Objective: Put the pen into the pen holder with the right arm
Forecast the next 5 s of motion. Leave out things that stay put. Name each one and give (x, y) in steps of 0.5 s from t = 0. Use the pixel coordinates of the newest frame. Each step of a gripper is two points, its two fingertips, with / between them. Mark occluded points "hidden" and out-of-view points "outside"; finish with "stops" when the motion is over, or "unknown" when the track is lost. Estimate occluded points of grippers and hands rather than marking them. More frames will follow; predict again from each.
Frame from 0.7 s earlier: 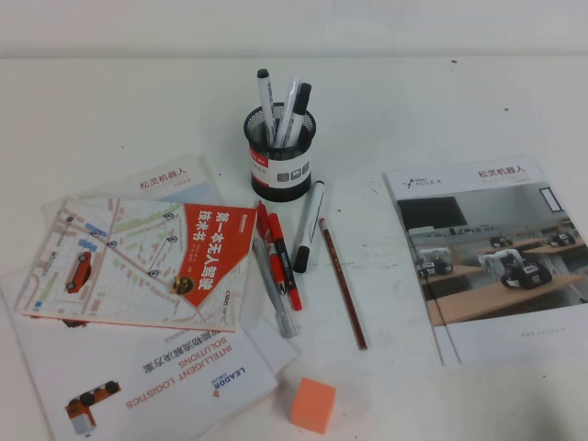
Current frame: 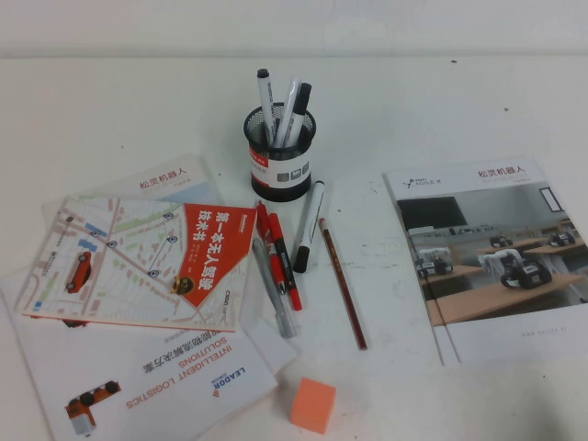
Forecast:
robot's right gripper: outside outside outside outside outside outside outside (467, 271)/(467, 271) (366, 272)/(366, 272) (338, 286)/(360, 279) (341, 295)/(354, 291)

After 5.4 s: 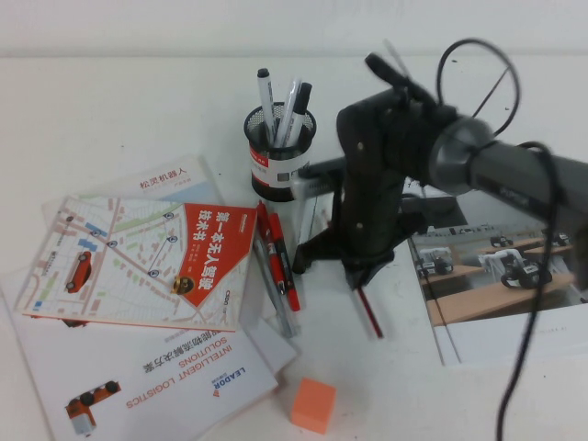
red and black pencil: (353, 275) (373, 174) (308, 51) (273, 64) (279, 98) (281, 111) stops
robot's right gripper: (353, 283)/(356, 282) (369, 192)/(372, 192) (304, 60)/(307, 60) (269, 77)/(276, 75) (280, 47)/(285, 47) (395, 73)/(395, 73) (486, 215)/(486, 215) (527, 237)/(527, 237) outside outside outside

